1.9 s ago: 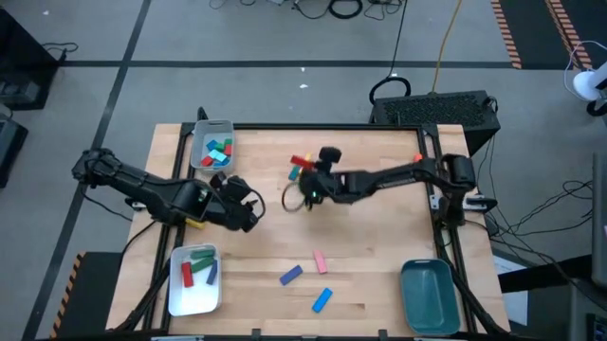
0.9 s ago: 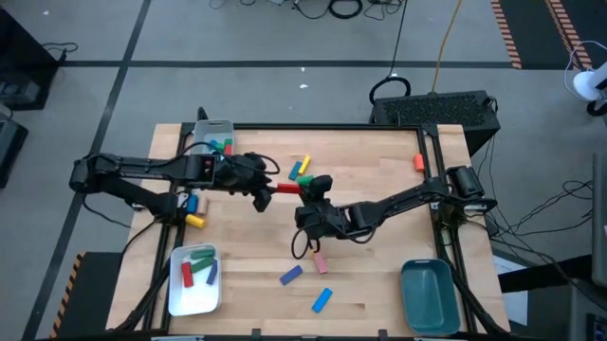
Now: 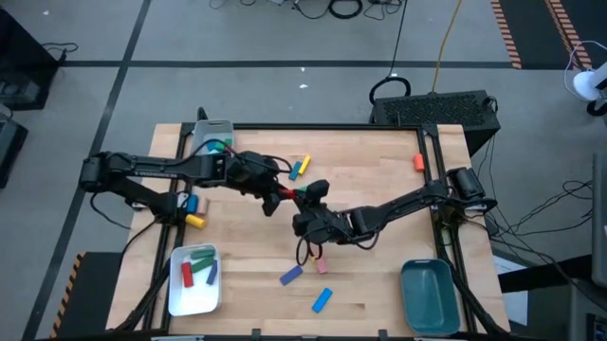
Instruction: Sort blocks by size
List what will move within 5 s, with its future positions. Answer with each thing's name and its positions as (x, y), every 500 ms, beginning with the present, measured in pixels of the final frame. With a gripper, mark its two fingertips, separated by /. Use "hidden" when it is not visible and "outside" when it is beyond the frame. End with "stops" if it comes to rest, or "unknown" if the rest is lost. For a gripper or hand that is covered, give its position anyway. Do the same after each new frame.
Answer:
long red block: (285, 193) (285, 195) (271, 196) (235, 220) hidden hidden hidden hidden (198, 276) stops
robot's left gripper: (289, 191)/(291, 196) (288, 196)/(289, 199) (273, 195)/(275, 197) (229, 224)/(231, 227) (207, 249)/(208, 252) (200, 262)/(201, 265) (198, 259)/(201, 266) (194, 245)/(197, 252) (200, 241)/(204, 248) (206, 239)/(210, 245) (216, 235)/(220, 241)
robot's right gripper: (294, 195)/(295, 191) (294, 195)/(295, 191) (295, 193)/(297, 182) (302, 187)/(305, 177) (301, 188)/(304, 179) (295, 189)/(298, 179) (300, 173)/(301, 163) (306, 173)/(303, 164) (309, 168)/(306, 159) (309, 161)/(305, 153) (314, 157)/(309, 150)

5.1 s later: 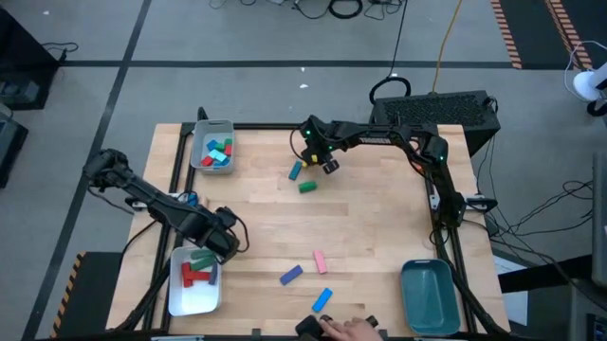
long yellow block: (305, 162) (305, 162) (307, 162) (309, 162) (307, 173) (298, 202) (291, 217) (288, 222) (287, 224) stops
robot's left gripper: (217, 234)/(221, 240) (229, 232)/(233, 238) (229, 232)/(233, 238) (245, 222)/(249, 228) (257, 210)/(260, 216) (272, 211)/(275, 219) (275, 215)/(279, 225) (282, 218)/(285, 229) (286, 220)/(288, 230) (288, 224)/(289, 228) (289, 221)/(290, 224)
robot's right gripper: (313, 157)/(309, 149) (311, 158)/(306, 151) (316, 160)/(315, 158) (318, 161)/(318, 159) (318, 165)/(318, 163) (306, 199)/(305, 197) (299, 216)/(299, 214) (296, 224)/(296, 222) (296, 222)/(296, 220) (297, 224)/(297, 220) (307, 218)/(308, 209)

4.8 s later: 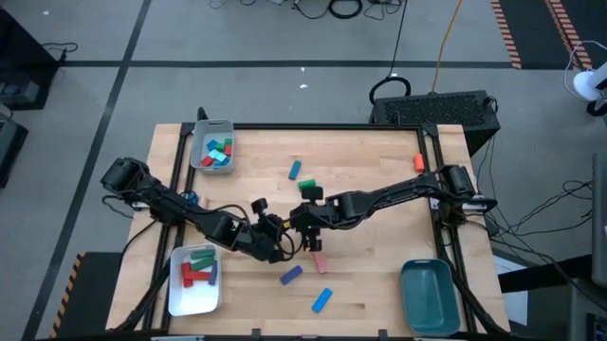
long yellow block: (284, 225) (281, 224) (273, 229) (241, 254) (219, 275) (212, 286) (205, 297) (201, 304) stops
robot's left gripper: (289, 223)/(290, 227) (285, 218)/(286, 222) (274, 227)/(276, 231) (239, 247)/(240, 250) (201, 276)/(203, 279) (189, 286)/(195, 293) (190, 282)/(196, 290) (191, 282)/(198, 290) (197, 279)/(204, 286) stops
robot's right gripper: (297, 223)/(297, 214) (323, 201)/(324, 193) (327, 184)/(326, 176) (312, 163)/(309, 156) (310, 165)/(305, 159) (303, 167)/(297, 160) (300, 167)/(293, 161) (302, 168)/(295, 162) (301, 168)/(295, 163) (290, 167)/(290, 167) (285, 162)/(285, 162)

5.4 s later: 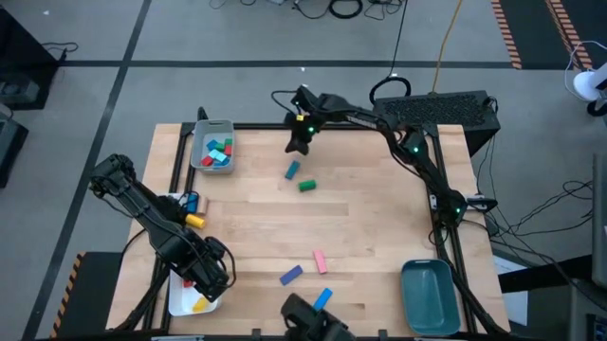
long teal block: (292, 170) (292, 170) (292, 170) (292, 170) (292, 170) (292, 170) (289, 170) (284, 177) (264, 213) (239, 249) (214, 273)
robot's left gripper: (198, 278)/(205, 285) (202, 268)/(208, 277) (249, 211)/(255, 220) (280, 177)/(285, 185) (289, 163)/(296, 173) (285, 163)/(295, 173) (286, 166)/(290, 169) (281, 175)/(284, 179) (263, 210)/(265, 215) (238, 249)/(240, 254) (204, 270)/(205, 277)
robot's right gripper: (286, 151)/(286, 151) (297, 139)/(297, 139) (313, 140)/(313, 140) (352, 171)/(352, 171) (359, 194)/(359, 194) (358, 197)/(358, 197) (353, 197)/(353, 197) (343, 214)/(343, 214) (325, 237)/(325, 237) (315, 243)/(315, 243) (314, 243)/(314, 243)

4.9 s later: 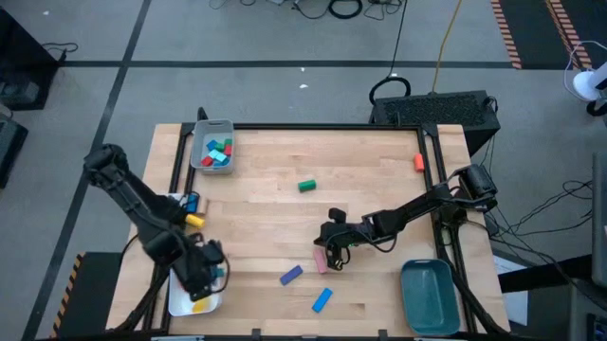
long teal block: (214, 273) hidden hidden hidden (193, 296) stops
long purple block: (291, 275) (291, 275) (291, 275) (291, 275) (291, 275) (291, 275) (285, 282) (271, 300) (265, 308) stops
robot's left gripper: (211, 270)/(212, 277) (199, 269)/(201, 278) (213, 257)/(215, 266) (245, 251)/(246, 261) (259, 248)/(262, 257) (268, 242)/(271, 250) (270, 239)/(273, 247) (271, 233)/(274, 241) (268, 240)/(271, 248) (252, 271)/(253, 280) (264, 295)/(264, 304)
robot's right gripper: (314, 243)/(314, 243) (308, 248)/(308, 246) (303, 267)/(301, 255) (299, 274)/(296, 263) (300, 277)/(297, 266) (301, 277)/(298, 266) (300, 273)/(299, 267) (299, 271)/(298, 267) (295, 260)/(297, 248) (285, 283)/(283, 267) (284, 284)/(282, 269)

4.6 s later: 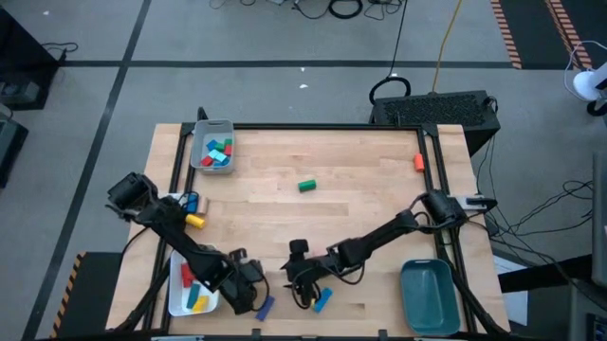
long purple block: (265, 308) (266, 309) (269, 306) (273, 299) (277, 292) (279, 288) (277, 282) (276, 274) (276, 269) (276, 267) (278, 263)
robot's left gripper: (254, 279)/(256, 288) (264, 298)/(264, 306) (269, 306)/(269, 306) (281, 285)/(281, 285) (284, 282)/(284, 283) (281, 283)/(282, 293) (274, 277)/(276, 288) (272, 273)/(274, 283) (271, 265)/(273, 276) (271, 259)/(274, 269) (273, 255)/(276, 265)
robot's right gripper: (283, 284)/(281, 269) (283, 282)/(282, 268) (284, 280)/(283, 265) (288, 291)/(284, 276) (288, 284)/(284, 270) (289, 290)/(284, 276) (286, 282)/(285, 277) (280, 273)/(280, 268) (279, 274)/(278, 268) (278, 270)/(278, 264) (282, 266)/(282, 260)

